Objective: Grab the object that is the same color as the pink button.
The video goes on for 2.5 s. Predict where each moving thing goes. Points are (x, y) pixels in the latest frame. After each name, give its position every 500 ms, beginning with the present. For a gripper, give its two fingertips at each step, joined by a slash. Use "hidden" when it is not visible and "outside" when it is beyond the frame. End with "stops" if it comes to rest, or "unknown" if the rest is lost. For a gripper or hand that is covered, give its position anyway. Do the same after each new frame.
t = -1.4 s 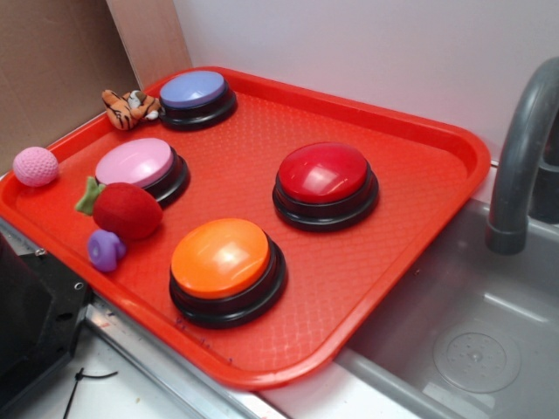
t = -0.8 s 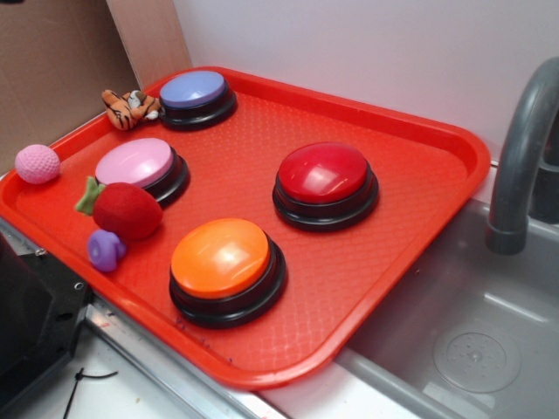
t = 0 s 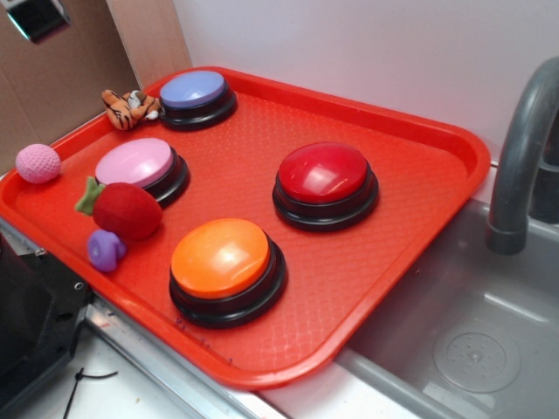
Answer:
pink dimpled ball: (38, 163) (38, 163) (38, 163) (40, 162) (48, 151) (57, 132)
robot's right gripper: outside/(54, 33) outside/(50, 86) (5, 158)/(57, 121) (14, 176)/(63, 144) (26, 171)/(61, 149) (39, 148)/(75, 134)

